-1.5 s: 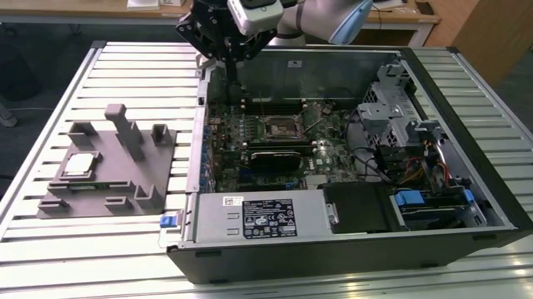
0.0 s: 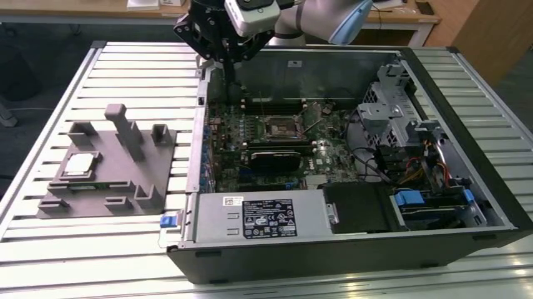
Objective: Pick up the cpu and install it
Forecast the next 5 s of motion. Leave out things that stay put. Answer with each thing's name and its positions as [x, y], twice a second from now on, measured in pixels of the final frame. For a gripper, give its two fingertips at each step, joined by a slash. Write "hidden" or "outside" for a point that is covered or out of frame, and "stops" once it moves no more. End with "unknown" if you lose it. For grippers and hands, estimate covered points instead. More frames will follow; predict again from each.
gripper: [232, 92]/[232, 92] [231, 93]/[231, 93] [230, 93]/[230, 93] [228, 93]/[228, 93] [227, 94]/[227, 94] [226, 94]/[226, 94] [225, 94]/[225, 94] [224, 95]/[223, 95] [220, 95]/[220, 95] [218, 95]/[217, 95] [216, 96]/[216, 96]

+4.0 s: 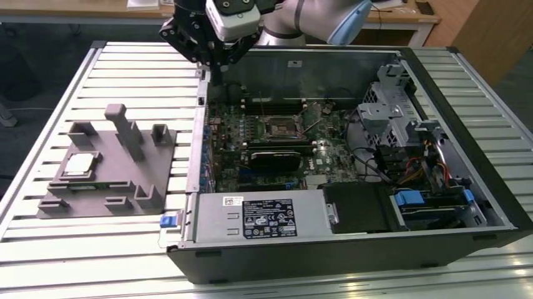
gripper: [220, 95]/[220, 95] [218, 95]/[217, 95] [216, 96]/[216, 96] [215, 96]/[214, 96] [214, 97]/[213, 97] [213, 97]/[212, 97] [212, 98]/[211, 98] stops

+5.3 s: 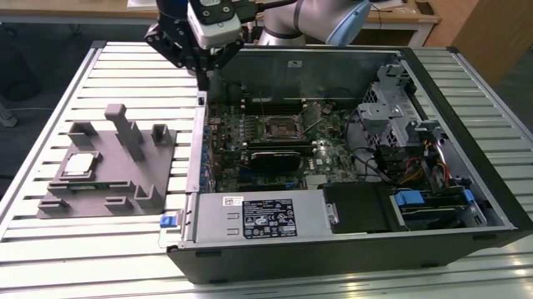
gripper: [208, 99]/[207, 99] [207, 100]/[206, 100] [206, 100]/[205, 100] [205, 100]/[204, 100] [203, 101]/[203, 101] [200, 101]/[199, 101] [191, 102]/[191, 102] [179, 103]/[179, 103] [169, 103]/[169, 103] [164, 103]/[164, 103] [160, 104]/[160, 104]

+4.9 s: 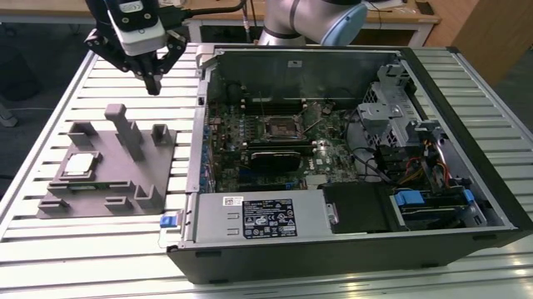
gripper: [161, 104]/[160, 104] [157, 104]/[156, 104] [152, 104]/[152, 104] [149, 105]/[148, 105] [145, 105]/[145, 105] [141, 106]/[141, 106] [137, 106]/[136, 106] [131, 108]/[131, 108] [123, 111]/[122, 111] [111, 111]/[110, 111] [98, 112]/[98, 112]

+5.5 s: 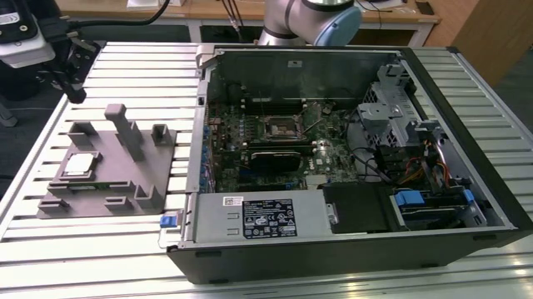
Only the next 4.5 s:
gripper: [89, 113]/[88, 113] [80, 113]/[79, 113] [68, 114]/[68, 114] [59, 114]/[58, 114] [53, 115]/[53, 115] [52, 116]/[51, 116] [52, 116]/[52, 116] stops

